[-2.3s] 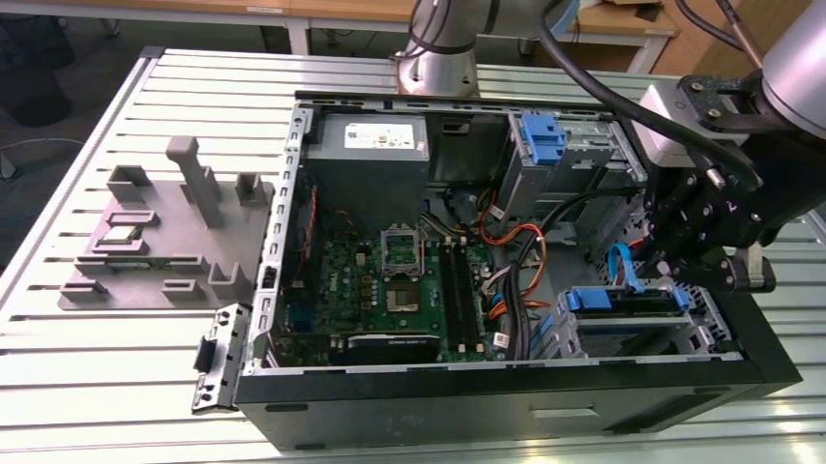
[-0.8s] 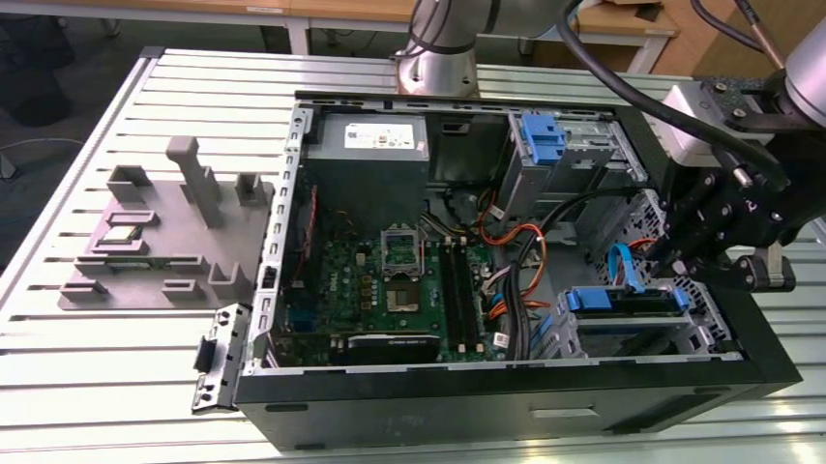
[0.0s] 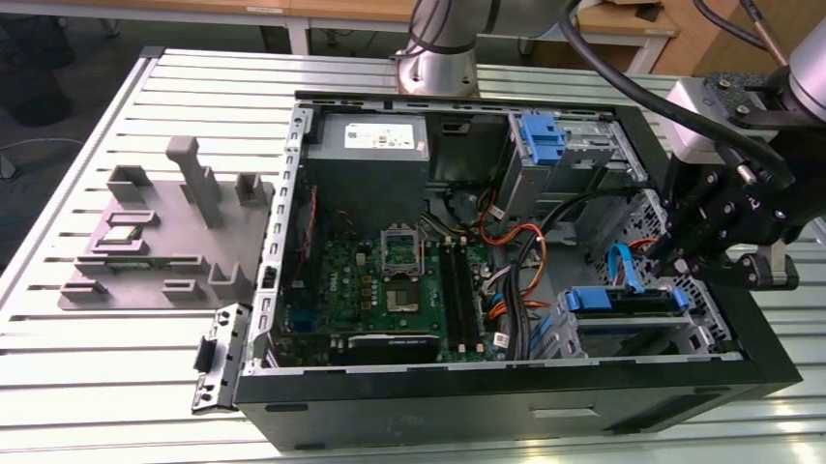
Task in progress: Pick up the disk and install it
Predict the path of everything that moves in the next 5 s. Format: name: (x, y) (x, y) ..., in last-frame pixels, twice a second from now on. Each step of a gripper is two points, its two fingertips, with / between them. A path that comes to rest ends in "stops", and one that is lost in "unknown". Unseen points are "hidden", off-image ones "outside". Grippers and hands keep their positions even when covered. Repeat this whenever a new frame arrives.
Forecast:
gripper: (656, 257)/(661, 271) (658, 255)/(663, 269) (658, 254)/(664, 268) (656, 251)/(662, 266) (654, 247)/(659, 261) (651, 241)/(656, 255) (648, 236)/(653, 249) (647, 233)/(652, 246) (649, 231)/(654, 245) stops

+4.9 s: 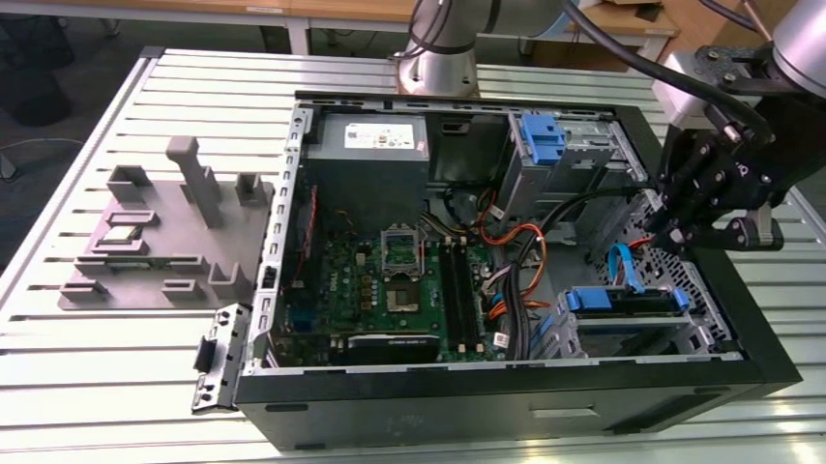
gripper: (653, 230)/(658, 243) (654, 229)/(659, 242) (654, 229)/(659, 242) (656, 228)/(661, 241) (660, 226)/(665, 239) (665, 225)/(670, 237) (670, 224)/(675, 237) (671, 226)/(677, 239) (672, 232)/(677, 244) (672, 237)/(678, 250) (672, 243)/(678, 255)

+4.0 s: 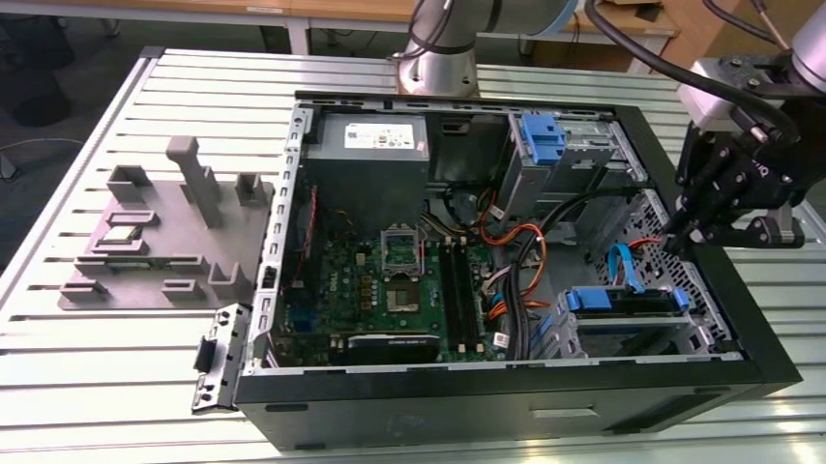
gripper: (672, 232)/(677, 244) (672, 237)/(678, 250) (672, 243)/(678, 255) (672, 248)/(679, 260) (671, 251)/(678, 263) (666, 253)/(673, 266) (659, 254)/(666, 266) stops

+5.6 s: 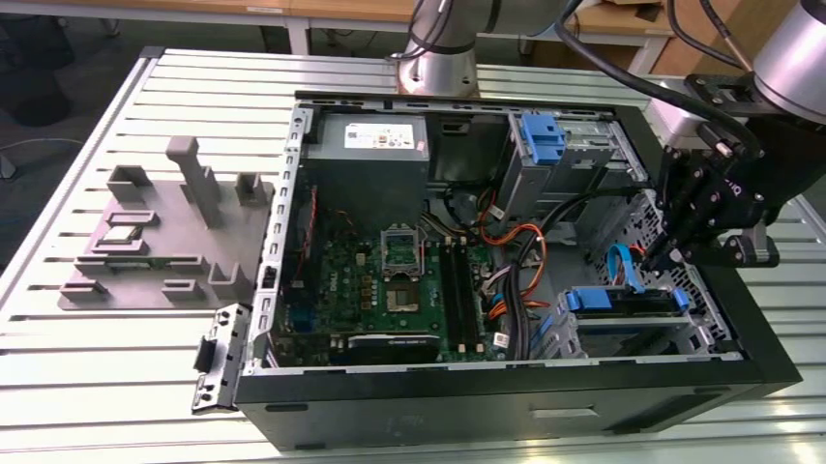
gripper: (655, 258)/(658, 264) (655, 258)/(658, 264) (657, 262)/(660, 268) (659, 266)/(662, 272) (660, 270)/(663, 277) (662, 274)/(665, 280) (660, 277)/(663, 283) (658, 278)/(662, 284) stops

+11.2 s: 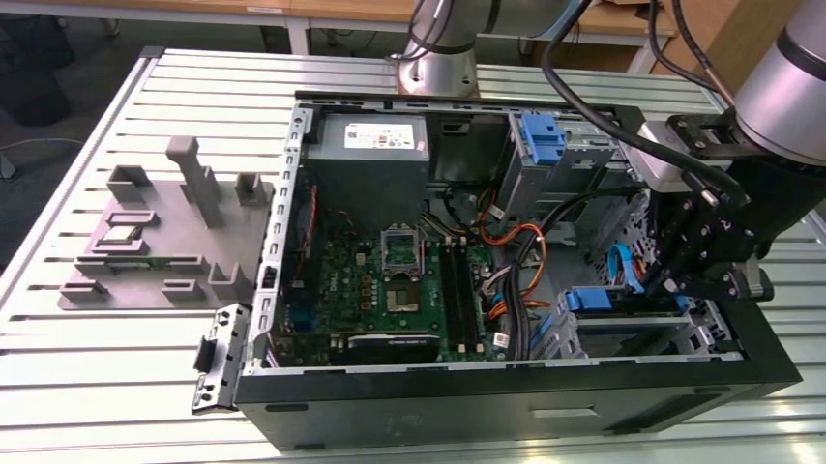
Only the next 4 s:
gripper: (650, 286)/(653, 292) (649, 287)/(653, 293) (647, 283)/(654, 296) (650, 281)/(656, 294) (655, 276)/(662, 288) (660, 270)/(667, 283) (663, 267)/(671, 281) (662, 268)/(669, 281) (654, 268)/(661, 281)

